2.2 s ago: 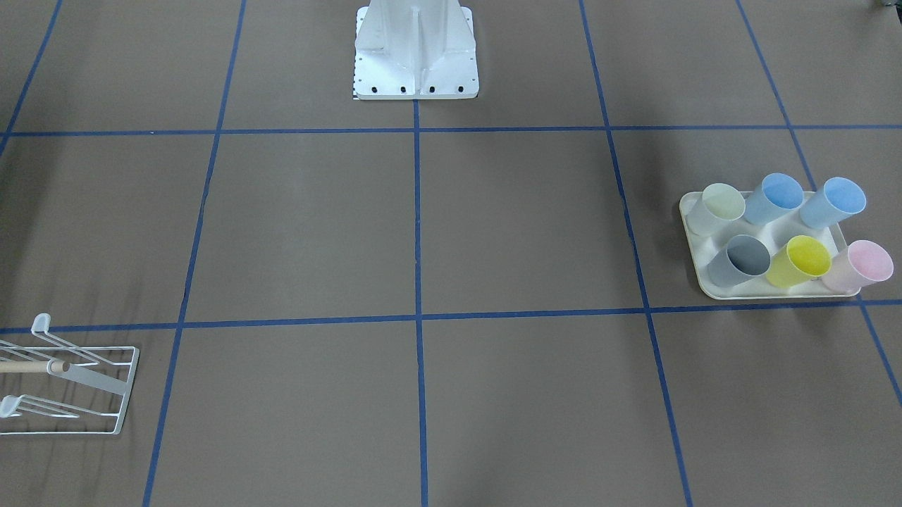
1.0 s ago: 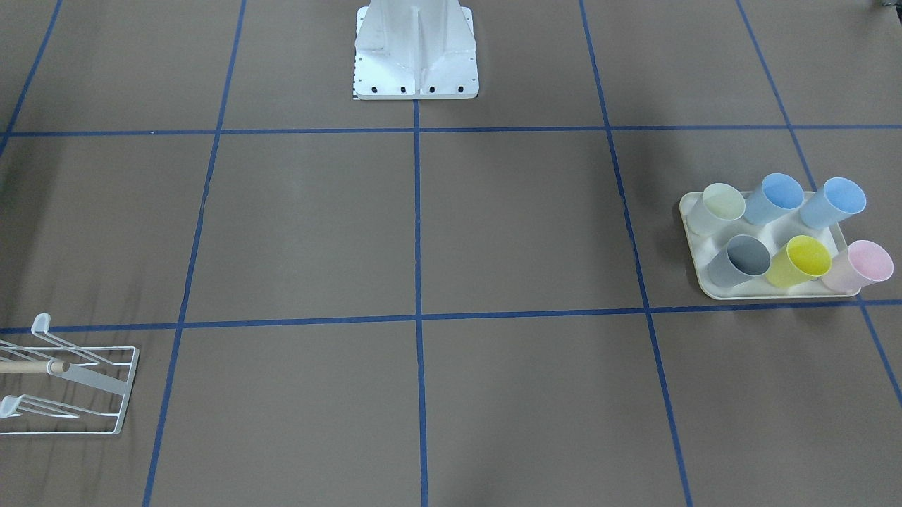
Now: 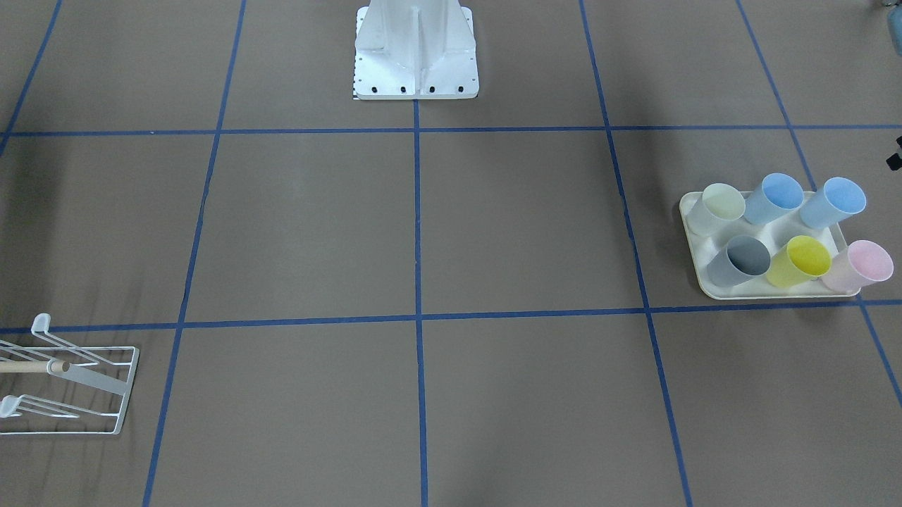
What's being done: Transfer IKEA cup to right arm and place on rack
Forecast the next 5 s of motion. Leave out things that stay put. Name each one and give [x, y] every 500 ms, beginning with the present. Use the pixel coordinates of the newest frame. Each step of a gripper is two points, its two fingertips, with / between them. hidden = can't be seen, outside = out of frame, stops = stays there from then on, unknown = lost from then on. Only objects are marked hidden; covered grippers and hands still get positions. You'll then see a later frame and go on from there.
light blue cup: [833, 203] [833, 203] [833, 203] [833, 203] [833, 203] [831, 203] [829, 203] [843, 191] [868, 170] [891, 151] [856, 167]
robot's left gripper: outside/[895, 167] outside/[862, 176] [891, 186]/[851, 187] [882, 191]/[843, 192] [873, 194]/[841, 195] [868, 197]/[843, 198] [858, 199]/[849, 199] [858, 198]/[857, 198] [892, 189]/[891, 189] outside outside

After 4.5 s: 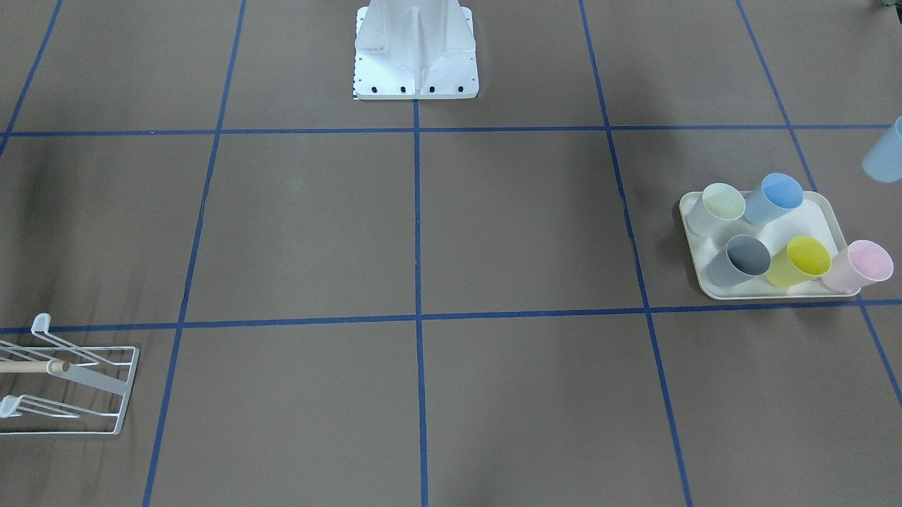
light blue cup: [892, 151] [857, 166] [823, 182] [788, 198] [752, 215] [716, 231] [662, 222] [598, 200] [535, 178] [483, 162] [450, 160]
robot's left gripper: outside outside [890, 155]/[889, 155] [792, 193]/[791, 194] [768, 233]/[767, 233] [724, 229]/[725, 229] [683, 203]/[684, 203] [615, 183]/[615, 183] [538, 167]/[538, 167] [484, 150]/[485, 149] [452, 156]/[452, 156]
robot's right gripper: outside outside [107, 257]/[48, 266] [251, 252]/[201, 261] [346, 225]/[306, 238] [370, 197]/[341, 217] [380, 171]/[366, 196] [396, 156]/[387, 183] [401, 152]/[394, 180] stops

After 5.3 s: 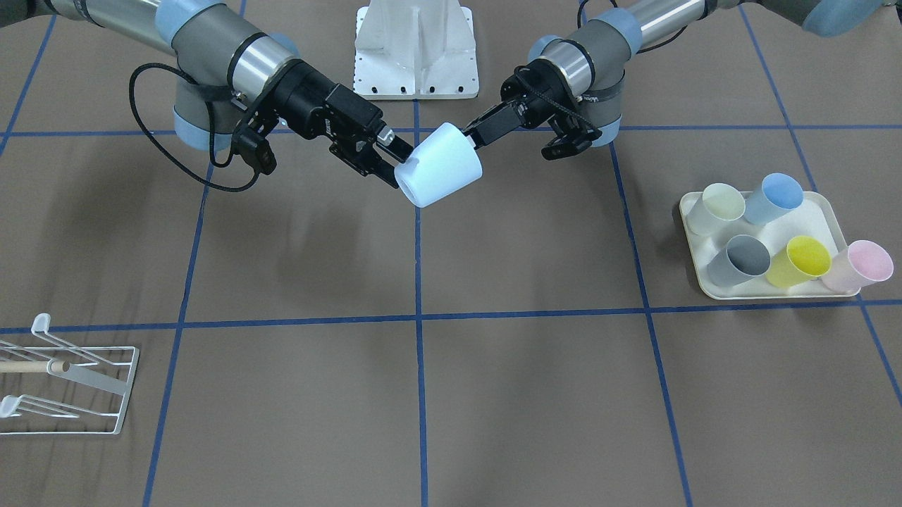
light blue cup: [438, 165] [430, 160] [423, 156] [418, 153] [414, 151] [409, 153] [405, 156] [412, 156] [375, 188] [282, 259] [190, 329]
robot's left gripper: [444, 157]/[444, 157] [437, 154]/[438, 154] [428, 149]/[429, 148] [422, 145]/[422, 144] [420, 144]/[421, 144] [419, 147]/[420, 147] [412, 150]/[413, 150] [415, 156]/[422, 151] [421, 155]/[439, 145] [425, 156]/[439, 141] [460, 169]/[456, 145]
robot's right gripper: [408, 155]/[400, 180] [412, 157]/[404, 182] [411, 163]/[403, 187] [411, 163]/[403, 187] [411, 164]/[403, 187] [411, 164]/[403, 187] [411, 164]/[403, 187] [413, 172]/[407, 189] [404, 179]/[399, 196] [345, 235]/[341, 252] [250, 328]/[235, 341]

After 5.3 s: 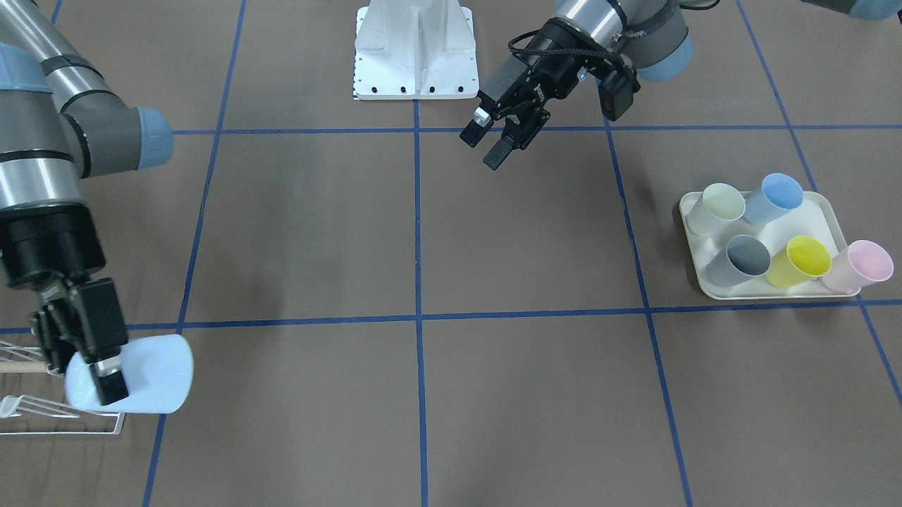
robot's left gripper: [487, 166]/[467, 143] [526, 163]/[488, 146] [536, 168]/[497, 155] [536, 171]/[497, 159] [536, 172]/[497, 161] [535, 172]/[496, 161] [534, 173]/[495, 162] [533, 172]/[494, 161] [532, 172]/[492, 161] [531, 172]/[492, 160] [539, 172]/[498, 160]
robot's right gripper: [132, 393]/[108, 399] outside outside outside outside outside outside outside outside outside outside

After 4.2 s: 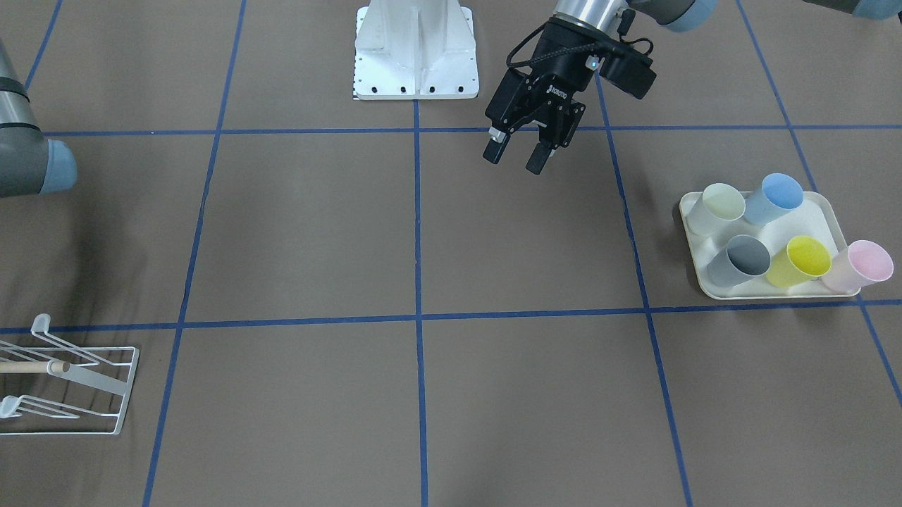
robot's left gripper: [531, 172]/[492, 160] [531, 171]/[492, 159] [559, 177]/[516, 168] [650, 190]/[598, 190] [774, 185]/[719, 185] [857, 185]/[803, 182] [892, 202]/[841, 198] [888, 208]/[845, 208] [890, 227]/[848, 228] outside/[867, 246] outside/[881, 263]
robot's right gripper: outside outside outside outside [96, 245]/[51, 255] [242, 205]/[202, 218] [308, 189]/[267, 202] [322, 187]/[280, 200] stops

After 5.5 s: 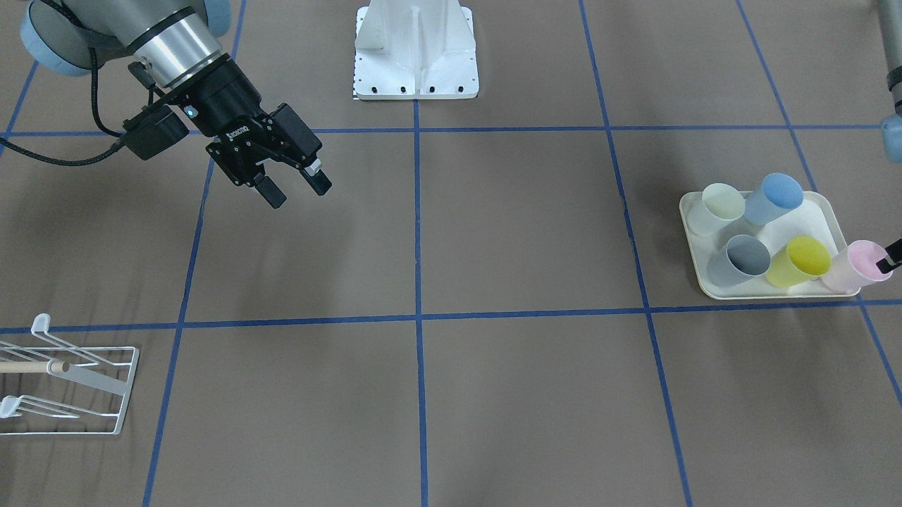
pink cup: [858, 266] [858, 266] [858, 266] [858, 266] [859, 266] [861, 265] [864, 264] [883, 250] [890, 234] [819, 218] [747, 202]
robot's left gripper: outside/[882, 269] outside/[880, 266] outside/[880, 265] outside/[875, 262] [900, 258]/[868, 261] [887, 260]/[869, 261] [882, 261]/[881, 261] outside outside outside [783, 179]/[782, 180]

